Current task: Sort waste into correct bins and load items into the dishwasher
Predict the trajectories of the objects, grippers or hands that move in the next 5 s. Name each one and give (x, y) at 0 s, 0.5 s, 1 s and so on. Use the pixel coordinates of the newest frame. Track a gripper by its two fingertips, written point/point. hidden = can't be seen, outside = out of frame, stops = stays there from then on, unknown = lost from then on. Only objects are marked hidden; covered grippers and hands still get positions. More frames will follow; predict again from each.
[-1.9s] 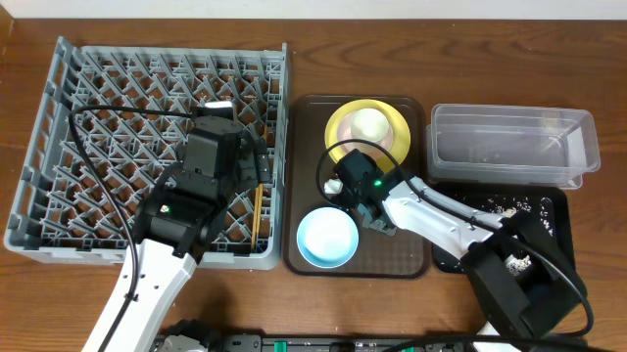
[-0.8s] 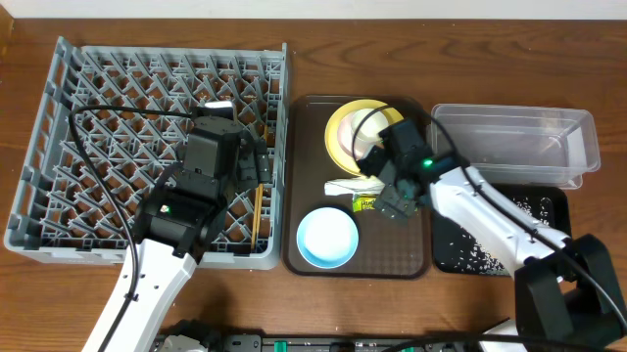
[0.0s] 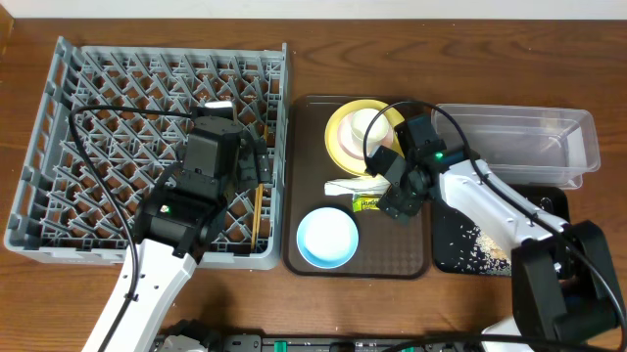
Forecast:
white paper napkin: (359, 187) (345, 191) (352, 188) (442, 159) (532, 131) (545, 143) (524, 160) hidden hidden (520, 162) (520, 162)
yellow-green snack wrapper: (378, 202) (374, 204) (381, 200) (432, 175) (483, 150) (495, 143) (472, 152) (467, 154) stops
robot's right gripper: (387, 209)/(410, 175) (386, 211)/(403, 185) (375, 208)/(375, 208) (435, 141)/(435, 141) (510, 132)/(510, 132) (493, 142)/(493, 146) (489, 104)/(497, 150) (459, 91)/(497, 100) (421, 124)/(435, 120) (356, 115)/(385, 97) (347, 139)/(356, 132)

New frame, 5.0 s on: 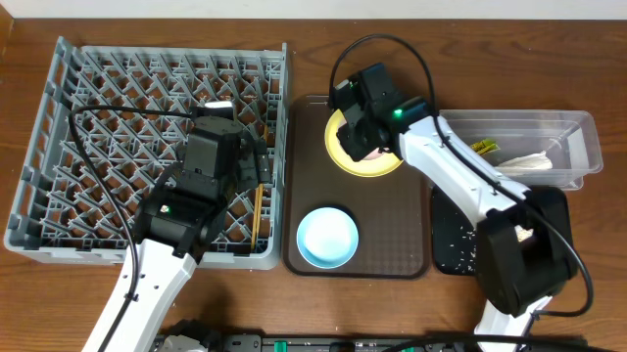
white cup: hidden hidden (411, 86) (394, 107) (364, 128) (350, 135) (337, 126) (283, 131) (225, 149) (213, 168) (216, 170)
robot's left gripper: (208, 148)/(258, 145) (208, 148)/(258, 145) (209, 145)/(261, 142) (307, 113)/(344, 142) (331, 118)/(353, 155) (339, 133)/(350, 156) (334, 129)/(345, 150) (253, 123)/(272, 122) (192, 164)/(222, 152) (194, 180)/(224, 168) (196, 175)/(225, 163)
robot's right gripper: (347, 139)/(356, 132) (355, 129)/(355, 129) (407, 98)/(407, 98) (425, 117)/(425, 117) (386, 147)/(386, 147) (372, 153)/(372, 153) (380, 163)/(375, 126) (421, 120)/(452, 88) (439, 115)/(484, 90) stops

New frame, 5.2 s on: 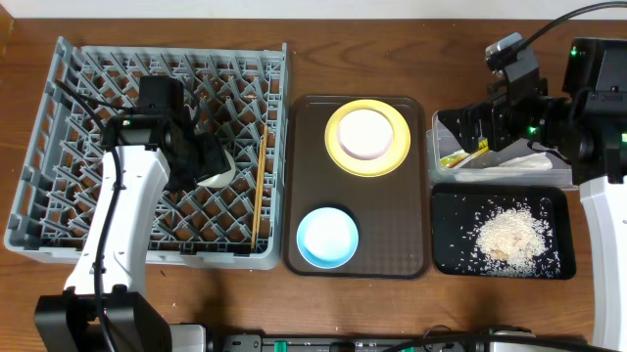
robot's left gripper: (195, 175)/(224, 164) (187, 174)/(227, 159) (198, 159)/(205, 156) (197, 168)/(218, 161) (194, 173)/(236, 156) stops

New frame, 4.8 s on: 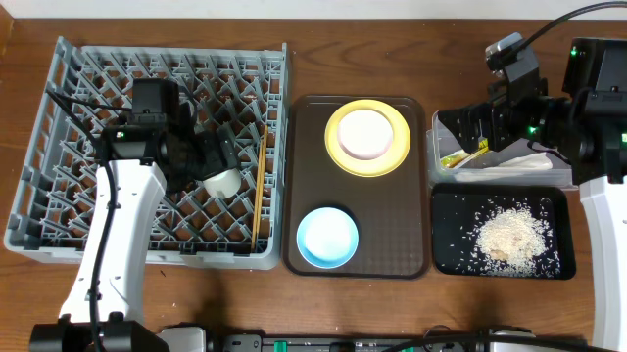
light blue bowl: (327, 238) (327, 238) (327, 238) (327, 238) (327, 238) (327, 238) (327, 238) (316, 216) (311, 192) (312, 180) (280, 132)
robot's left gripper: (194, 173)/(236, 156) (194, 173)/(236, 156) (194, 153)/(237, 134) (255, 187)/(274, 183) (239, 172)/(275, 167) (168, 186)/(211, 171) (186, 188)/(224, 175) (214, 188)/(250, 181) (265, 184)/(299, 187) (281, 183)/(285, 183) (250, 142)/(252, 142)
robot's right gripper: (441, 115)/(487, 90) (441, 115)/(487, 90) (441, 115)/(487, 90) (436, 105)/(480, 78) (362, 176)/(387, 154) (324, 249)/(340, 228) (347, 228)/(358, 218) (341, 205)/(341, 205) (336, 172)/(336, 172) (335, 162)/(335, 162) (350, 136)/(390, 118)

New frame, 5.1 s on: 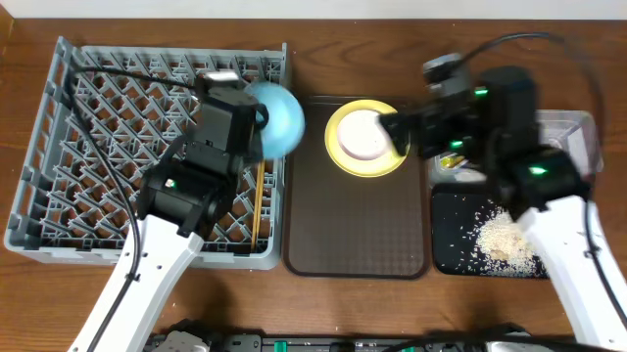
light blue bowl: (271, 120) (220, 57) (203, 84) (207, 88) (210, 92) (217, 105) (233, 116) stops
robot's left gripper: (230, 123)/(232, 123) (194, 67)/(196, 67) (189, 86)/(190, 86) (174, 70)/(176, 70) (181, 87)/(182, 87) (216, 91)/(226, 95) (243, 92)/(271, 105) (319, 115)/(355, 128) (389, 137)/(412, 150) (379, 147)/(394, 155) (383, 146)/(384, 146)
robot's right gripper: (379, 118)/(424, 104) (483, 107)/(538, 116) (489, 106)/(546, 117) (490, 106)/(546, 117) (490, 106)/(546, 117) (490, 107)/(546, 117) (490, 107)/(546, 118) (489, 113)/(544, 123) stops

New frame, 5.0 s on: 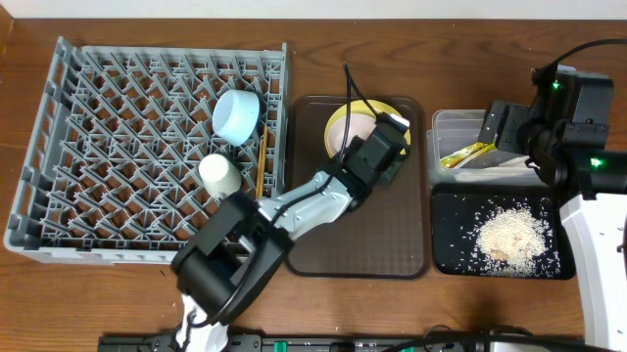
pink bowl: (356, 137) (274, 152) (222, 191) (210, 197) (193, 202) (170, 200) (181, 191) (181, 191) (181, 191) (183, 192) (188, 195)
robot's left gripper: (383, 146)/(384, 146) (328, 131)/(329, 132) (224, 176)/(225, 175) (188, 172)/(188, 170) (182, 173)/(182, 172) (135, 188)/(135, 175) (116, 183)/(119, 163) (198, 181)/(228, 174) (196, 191)/(215, 187) (202, 194)/(212, 192) (202, 198)/(203, 198)

